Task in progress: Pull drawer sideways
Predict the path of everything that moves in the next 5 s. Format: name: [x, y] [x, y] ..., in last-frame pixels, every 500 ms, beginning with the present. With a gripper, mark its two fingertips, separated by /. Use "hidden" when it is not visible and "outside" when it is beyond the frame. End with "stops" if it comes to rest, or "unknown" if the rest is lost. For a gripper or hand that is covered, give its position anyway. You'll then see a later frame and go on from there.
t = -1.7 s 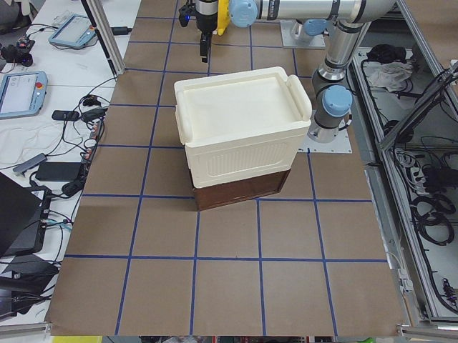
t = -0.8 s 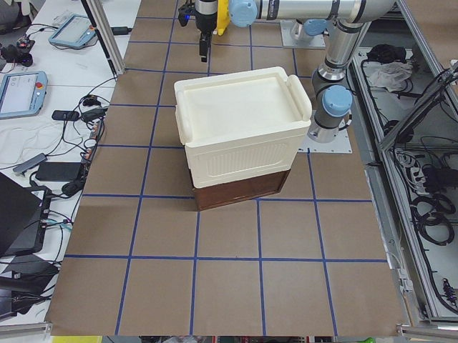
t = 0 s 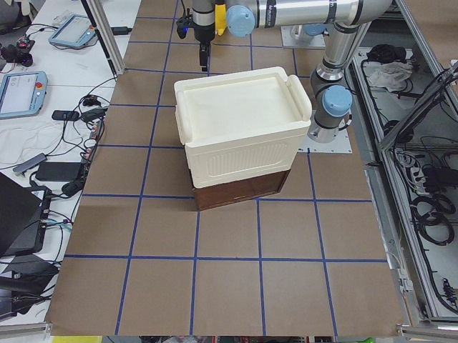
black robot gripper: [205, 71]/[204, 66] [206, 86]/[206, 81] [208, 101]/[208, 96] [210, 114]/[209, 109] [210, 119]/[209, 114] [210, 120]/[210, 115] [211, 121]/[211, 116] [213, 122]/[212, 117] stops

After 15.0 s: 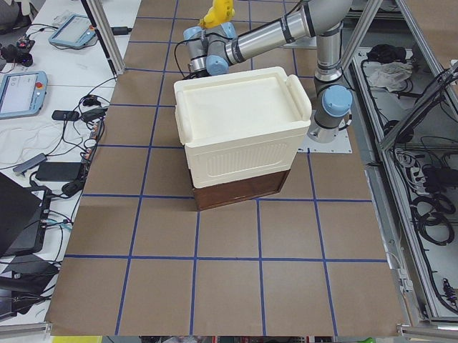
black robot gripper: [210, 111]/[210, 108] [211, 109]/[210, 106] [211, 107]/[210, 103] [211, 106]/[210, 101] [211, 104]/[210, 100] [211, 103]/[210, 98] [211, 92]/[210, 87] [211, 76]/[210, 72] [210, 64]/[209, 60] [209, 56]/[208, 52] [211, 54]/[210, 50]

